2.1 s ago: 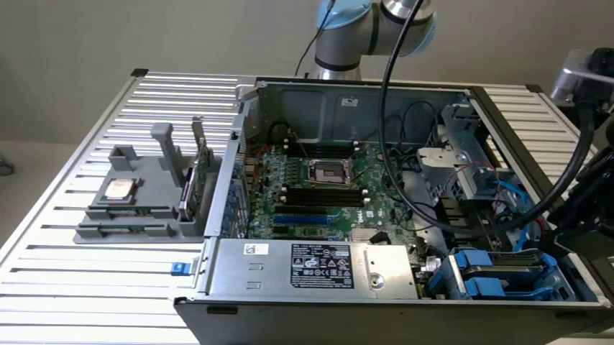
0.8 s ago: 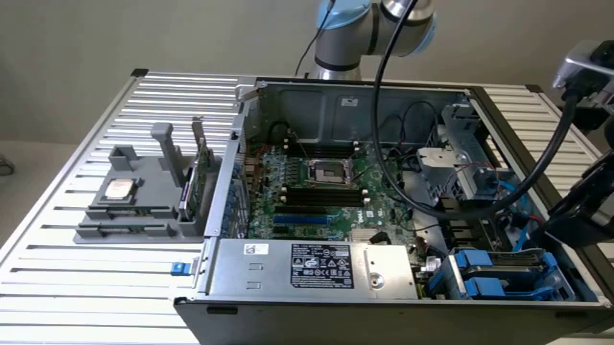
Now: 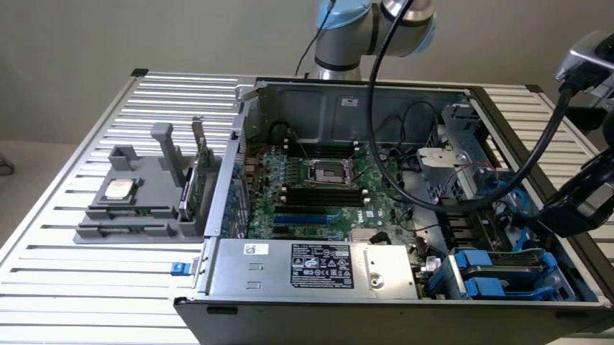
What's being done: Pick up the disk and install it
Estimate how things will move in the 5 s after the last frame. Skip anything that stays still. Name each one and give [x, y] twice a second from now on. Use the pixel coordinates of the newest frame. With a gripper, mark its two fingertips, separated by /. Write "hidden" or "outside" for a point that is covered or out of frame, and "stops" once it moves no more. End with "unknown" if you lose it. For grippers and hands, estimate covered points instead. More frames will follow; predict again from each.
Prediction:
black two-finger gripper: [512, 220]/[517, 225] [508, 217]/[513, 222] [505, 214]/[510, 219] [502, 212]/[507, 217] [503, 210]/[508, 215] [507, 211]/[512, 216] [511, 214]/[516, 218] [509, 217]/[514, 221] [506, 219]/[511, 224] stops

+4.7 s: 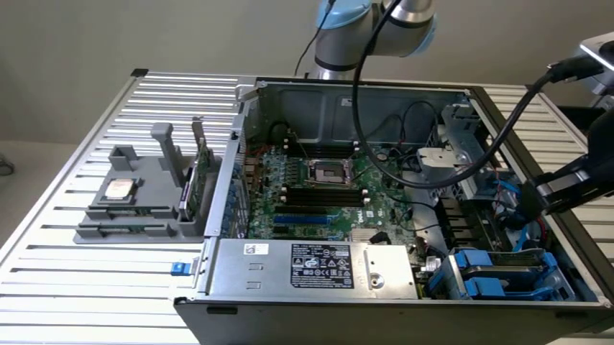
black two-finger gripper: [503, 221]/[508, 226] [503, 223]/[508, 227] [503, 223]/[508, 228] [501, 223]/[506, 228] [498, 223]/[503, 228] [496, 224]/[501, 229] [494, 225]/[499, 230] [493, 226]/[498, 231] [492, 229]/[497, 234] stops

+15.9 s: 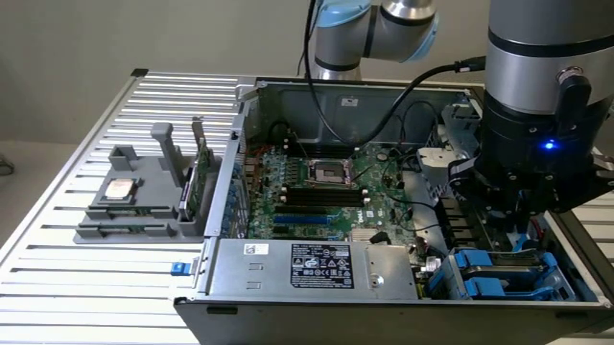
black two-finger gripper: [506, 237]/[513, 239] [507, 238]/[515, 240] [508, 241]/[516, 243] [507, 244]/[515, 246] [503, 247]/[511, 249] [500, 249]/[509, 251] [485, 247]/[521, 254] [478, 247]/[526, 256] [478, 248]/[527, 258] [484, 249]/[533, 259] [491, 249]/[540, 261]

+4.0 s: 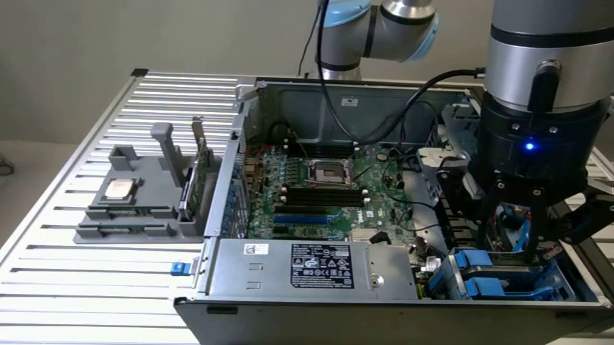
black two-finger gripper: [478, 248]/[527, 258] [484, 249]/[533, 259] [491, 249]/[540, 261] [500, 249]/[547, 262] [504, 248]/[551, 261] [506, 247]/[553, 261] [511, 244]/[558, 260] stops

